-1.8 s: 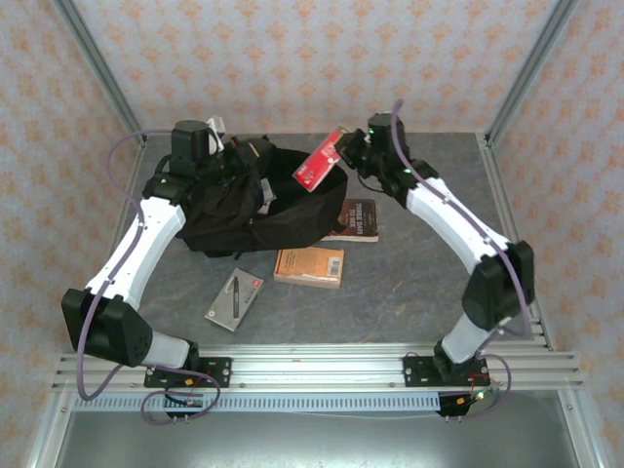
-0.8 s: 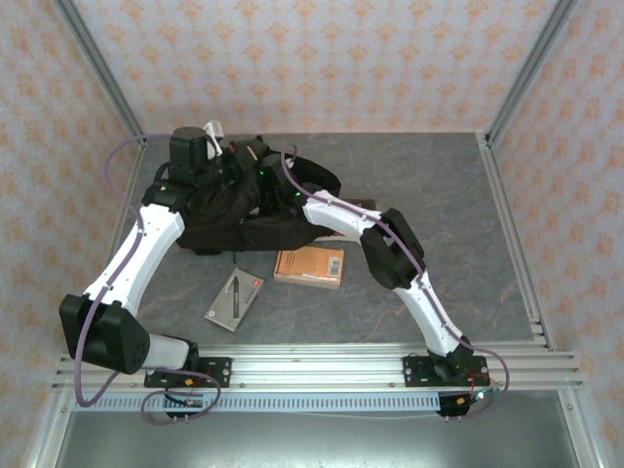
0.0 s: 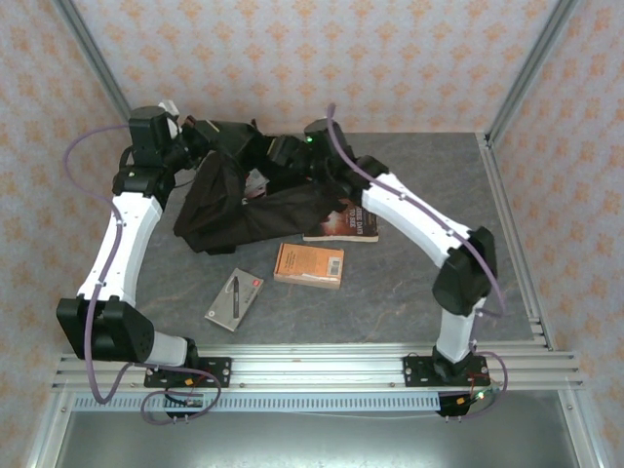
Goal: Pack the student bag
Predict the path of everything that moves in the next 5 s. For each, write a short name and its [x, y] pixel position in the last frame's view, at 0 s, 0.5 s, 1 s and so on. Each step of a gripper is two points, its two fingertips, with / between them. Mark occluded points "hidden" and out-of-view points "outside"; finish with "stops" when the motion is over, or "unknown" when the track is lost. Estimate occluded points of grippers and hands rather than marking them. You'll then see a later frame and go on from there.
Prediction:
black backpack: [252, 191] [261, 193] [227, 188] [216, 191] stops
red flat box: [255, 189] [264, 192] [228, 190] hidden hidden hidden hidden hidden hidden hidden hidden
robot's left gripper: [212, 129]/[212, 129] [209, 139]/[209, 139] [198, 137]/[199, 136] [176, 147]/[176, 146] [195, 153]/[195, 152] stops
robot's right gripper: [277, 151]/[308, 166] [293, 163]/[323, 177] [256, 134]/[276, 155] [295, 162]/[321, 175] [256, 257]/[285, 248] [224, 316]/[249, 287] [231, 326]/[253, 294] [242, 315]/[265, 286] [246, 297]/[272, 270] [227, 302]/[252, 276] [228, 305]/[253, 279]

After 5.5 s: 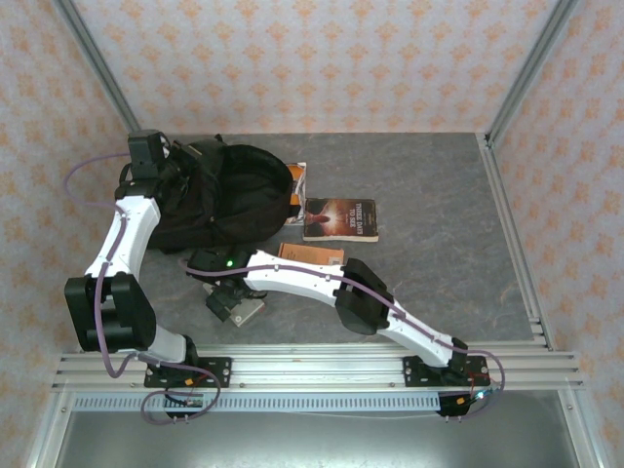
black backpack: [215, 194] [215, 194] [215, 194] [216, 194] [224, 201] [240, 215] [249, 224] [248, 226] [247, 227] [245, 224] [238, 221]
grey pen box: [233, 296] [233, 297] [233, 297] [242, 292] [260, 268] [275, 230] [282, 209] [276, 212] [269, 214] [262, 213] [256, 209]
robot's left gripper: [195, 156]/[195, 155] [195, 156]/[195, 155] [194, 156]/[195, 155] [195, 155]/[195, 155] [219, 156]/[219, 156] [226, 162]/[227, 162] [247, 190]/[247, 190] [245, 189]/[246, 189] [245, 184]/[245, 184] [235, 183]/[235, 183] [206, 174]/[206, 173]
robot's right gripper: [226, 309]/[251, 283] [224, 313]/[250, 288] [229, 316]/[254, 291] [237, 313]/[259, 290] [276, 271]/[305, 252] [296, 214]/[329, 203] [277, 228]/[305, 215] [264, 226]/[292, 215] [245, 206]/[278, 207] [266, 205]/[300, 202] [328, 190]/[361, 196]

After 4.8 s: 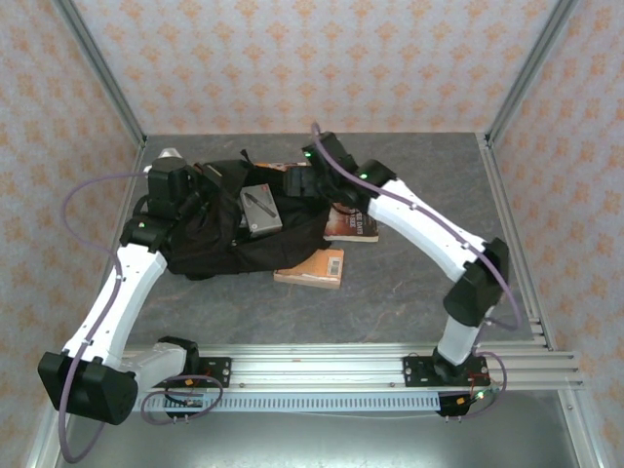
black backpack: [242, 220] [232, 221] [228, 221] stops
grey pen box: [259, 210] [251, 208] [248, 207] [247, 206] [247, 206] hidden hidden hidden hidden hidden hidden
dark paperback book "Three Days to See": [340, 219] [340, 219] [340, 219] [340, 217] [345, 217] [369, 230] [375, 239] [375, 239] [376, 240] [376, 238] [376, 229]
robot's left gripper: [212, 174]/[213, 173] [217, 179]/[218, 179] [221, 182]/[221, 181] [221, 182]/[222, 182] [227, 175]/[240, 160] [331, 180]/[353, 186] [349, 203]/[368, 211] [349, 222]/[365, 233] [364, 236]/[369, 258] [367, 241]/[369, 259] [372, 245]/[372, 245]
robot's right gripper: [294, 180]/[331, 179] [342, 235]/[368, 249] [376, 216]/[385, 238] [374, 224]/[374, 226] [386, 222]/[386, 222] [412, 231]/[412, 231] [413, 261]/[413, 261] [417, 245]/[417, 246] [435, 239]/[442, 249] stops

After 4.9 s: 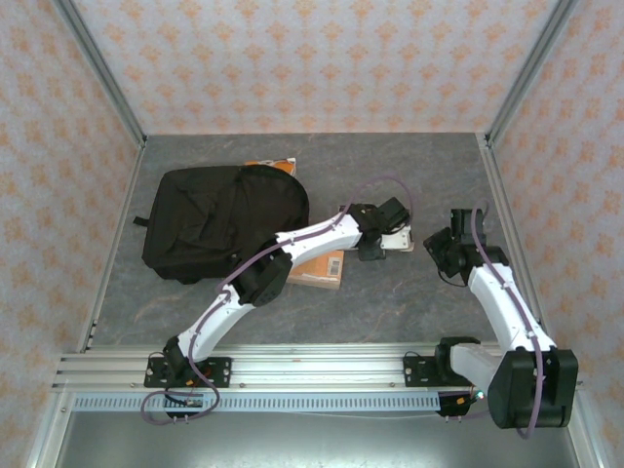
dark paperback book "Three Days to See": [375, 230] [377, 224] [393, 210] [401, 210] [403, 213] [406, 223] [407, 227] [404, 224] [402, 224] [407, 225] [412, 235]
robot's left gripper: [372, 245]/[372, 245] [375, 233]/[375, 233] [379, 203]/[379, 203] [385, 202]/[385, 202] [392, 208]/[392, 208] [407, 228]/[407, 228] [415, 237]/[420, 241] [391, 225]/[405, 231] [372, 210]/[388, 206] [398, 196]/[404, 186] [401, 207]/[411, 196]
robot's right gripper: [431, 244]/[437, 253] [441, 235]/[453, 256] [423, 228]/[435, 258] [434, 202]/[439, 228] [422, 188]/[424, 211] [415, 198]/[420, 221] [423, 225]/[424, 228] [427, 224]/[428, 226] [424, 215]/[424, 216] [430, 218]/[430, 219] [434, 227]/[434, 229]

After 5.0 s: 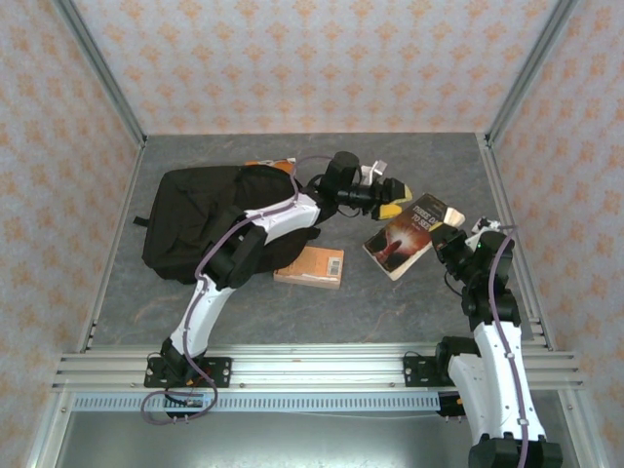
dark paperback book "Three Days to See": [412, 235] [402, 221] [389, 220] [375, 216] [362, 203] [342, 174] [356, 177] [379, 188] [388, 223] [387, 232] [390, 238]
robot's left gripper: [401, 208]/[410, 197] [379, 212]/[393, 204] [369, 199]/[373, 195] [362, 197]/[363, 196] [340, 197]/[341, 196] [321, 174]/[322, 172] [321, 175]/[321, 174] [304, 170]/[324, 157] [289, 187]/[318, 190] [272, 207]/[295, 215] [274, 220]/[297, 228]
robot's right gripper: [434, 227]/[434, 229] [426, 214]/[426, 216] [411, 209]/[411, 211] [394, 195]/[398, 212] [378, 197]/[375, 217] [365, 199]/[360, 221] [352, 178]/[349, 188] [388, 200]/[388, 203] [395, 231]/[397, 233] [394, 238]/[397, 240] [399, 244]/[401, 245]

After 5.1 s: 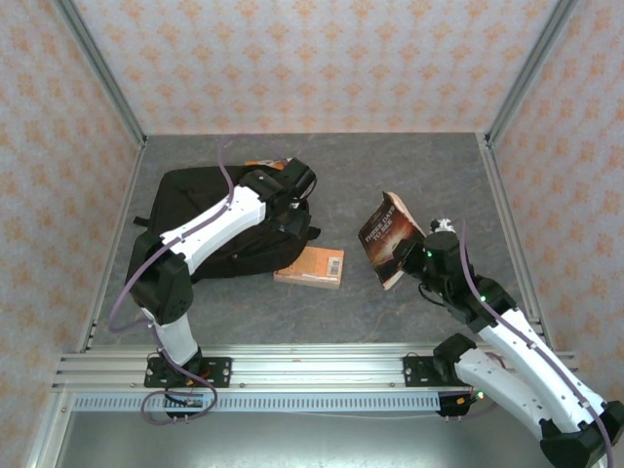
grey pen box: hidden hidden [248, 208] [248, 212] hidden hidden [255, 220] [258, 222] [267, 222] [268, 224] hidden
dark paperback book "Three Days to See": [391, 240] [393, 242] [392, 233] [335, 217] [292, 218] [259, 224] [227, 220] [220, 220] [227, 224] hidden hidden
robot's left gripper: [276, 220]/[298, 228] [285, 229]/[285, 229] [275, 203]/[275, 203] [246, 203]/[246, 203] [237, 201]/[237, 201] [240, 204]/[240, 204] [240, 205]/[240, 205] [236, 201]/[236, 201] [231, 197]/[231, 197] [253, 203]/[253, 203] [268, 230]/[282, 230]
robot's right gripper: [399, 245]/[402, 246] [401, 249]/[404, 250] [403, 244]/[405, 245] [351, 216]/[353, 218] [307, 215]/[308, 218] [275, 222]/[276, 225] [238, 215]/[240, 217] [227, 216]/[244, 222] [266, 207]/[289, 214] [321, 221]/[348, 227] [334, 261]/[347, 273]

